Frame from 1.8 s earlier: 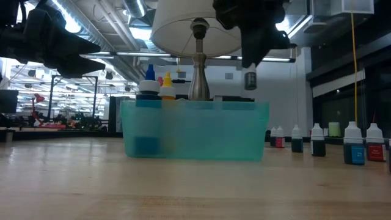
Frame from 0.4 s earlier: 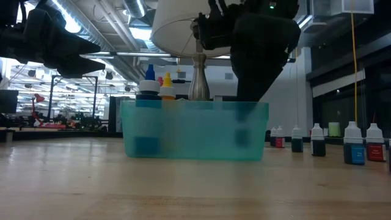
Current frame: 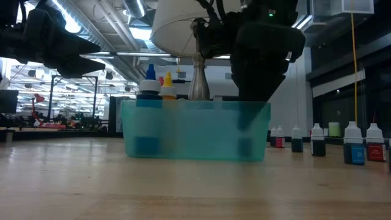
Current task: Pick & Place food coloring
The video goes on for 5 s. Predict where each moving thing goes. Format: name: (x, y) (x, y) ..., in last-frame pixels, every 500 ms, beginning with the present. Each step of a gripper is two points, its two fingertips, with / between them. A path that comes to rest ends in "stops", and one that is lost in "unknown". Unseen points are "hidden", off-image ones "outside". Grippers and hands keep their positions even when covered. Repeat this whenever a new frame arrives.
small dark blue food coloring bottle: (274, 137) (274, 137) (274, 137) (274, 137) (274, 137) (274, 137) (274, 137) (274, 137) (274, 137) (273, 135) (272, 118)
robot's right gripper: (242, 126)/(242, 126) (244, 127)/(244, 126) (240, 123)/(240, 122) (232, 84)/(235, 92) (239, 76)/(249, 83) (272, 95)/(284, 100) (271, 116)/(283, 118) (271, 134)/(283, 135) (271, 138)/(280, 139) (273, 137)/(276, 137) (280, 117)/(283, 117)

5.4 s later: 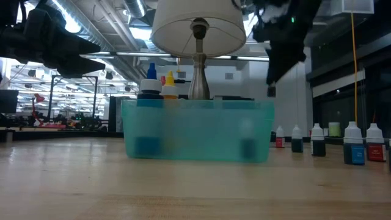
small dark blue food coloring bottle: (271, 87) (236, 62) (216, 64) (204, 91) (195, 105) (193, 104) (195, 104) (196, 112) (199, 123) (203, 134) (204, 137)
robot's right gripper: (272, 86)/(274, 86) (243, 48)/(244, 51) (213, 50)/(213, 53) (205, 79)/(205, 81) (193, 93)/(193, 93) (195, 98)/(195, 99) (193, 89)/(193, 90) (192, 100)/(192, 100) (189, 107)/(190, 107) (199, 124)/(198, 123) (200, 120)/(200, 121)

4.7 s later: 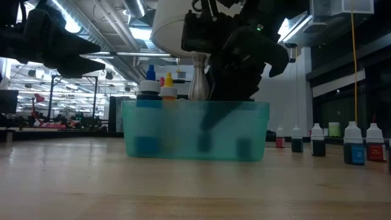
small pink food coloring bottle: (280, 137) (280, 137) (280, 137) (280, 137) (280, 137) (280, 137) (280, 137) (279, 136) (270, 106) (259, 70) (247, 42)
robot's right gripper: (201, 126)/(201, 125) (200, 107)/(199, 108) (213, 72)/(216, 77) (254, 76)/(265, 81) (278, 100)/(292, 106) (271, 121)/(285, 124) (274, 138)/(287, 140) (278, 138)/(284, 138) (279, 118)/(282, 118) (265, 62)/(266, 64) (248, 33)/(248, 36)

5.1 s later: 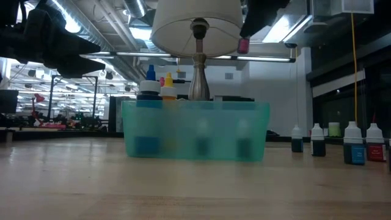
small pink food coloring bottle: (244, 42) (224, 61) (217, 98) (227, 117) (229, 128) (228, 133) (228, 135) (228, 138) stops
robot's right gripper: (245, 34)/(245, 37) (223, 52)/(223, 54) (213, 87)/(213, 88) (223, 107)/(222, 107) (224, 120)/(223, 119) (223, 128)/(222, 127) (225, 134)/(224, 132) (219, 121)/(217, 120) (221, 79)/(224, 83) (256, 69)/(265, 77) (297, 102)/(312, 105)

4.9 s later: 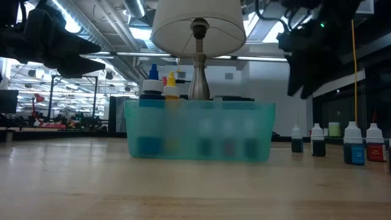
small dark green food coloring bottle: (250, 139) (250, 139) (250, 139) (250, 139) (250, 139) (250, 139) (250, 139) (250, 139) (252, 139) (258, 139) (268, 139)
small dark blue food coloring bottle: (206, 138) (206, 138) (206, 138) (206, 138) (206, 138) (206, 138) (206, 138) (206, 138) (207, 138) (213, 138) (222, 139)
small pink food coloring bottle: (229, 139) (229, 139) (229, 139) (229, 139) (229, 139) (229, 139) (229, 139) (229, 139) (230, 139) (236, 139) (245, 139)
small dark food coloring bottle: hidden hidden hidden hidden (302, 105) (274, 83) (231, 72) (231, 97) (244, 117) (250, 127) (256, 135)
translucent teal plastic bin: (200, 130) (200, 130) (200, 130) (200, 130) (200, 130) (200, 130) (200, 130) (200, 130) (201, 130) (207, 131) (216, 131)
large blue-capped bottle: (152, 114) (152, 114) (152, 114) (152, 114) (152, 114) (152, 114) (152, 114) (152, 114) (153, 114) (158, 114) (167, 114)
large yellow-capped bottle: (170, 116) (170, 116) (170, 116) (170, 116) (170, 116) (170, 116) (170, 116) (170, 116) (171, 116) (175, 116) (183, 116)
robot's right gripper: (292, 95)/(306, 99) (308, 125)/(322, 125) (311, 139)/(325, 139) (313, 139)/(321, 139) (315, 125)/(317, 124) (282, 79)/(283, 79) (226, 63)/(227, 65) (230, 94)/(231, 94) (240, 120)/(241, 120) (244, 136)/(244, 135) (246, 140)/(246, 138)

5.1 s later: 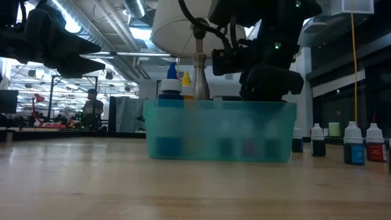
small dark food coloring bottle: (257, 136) (244, 130) hidden hidden hidden hidden hidden hidden hidden hidden hidden
small teal food coloring bottle: (297, 139) (297, 139) (297, 139) (297, 139) (297, 139) (297, 139) (297, 139) (297, 139) (294, 103) (249, 72) (228, 92)
robot's right gripper: (247, 140)/(247, 137) (236, 123)/(236, 121) (231, 83)/(234, 85) (252, 77)/(266, 82) (289, 110)/(300, 109) (292, 135)/(304, 133) (293, 141)/(301, 138) (296, 139)/(299, 139) (295, 106)/(296, 105) (245, 62)/(246, 63) (220, 83)/(220, 84)

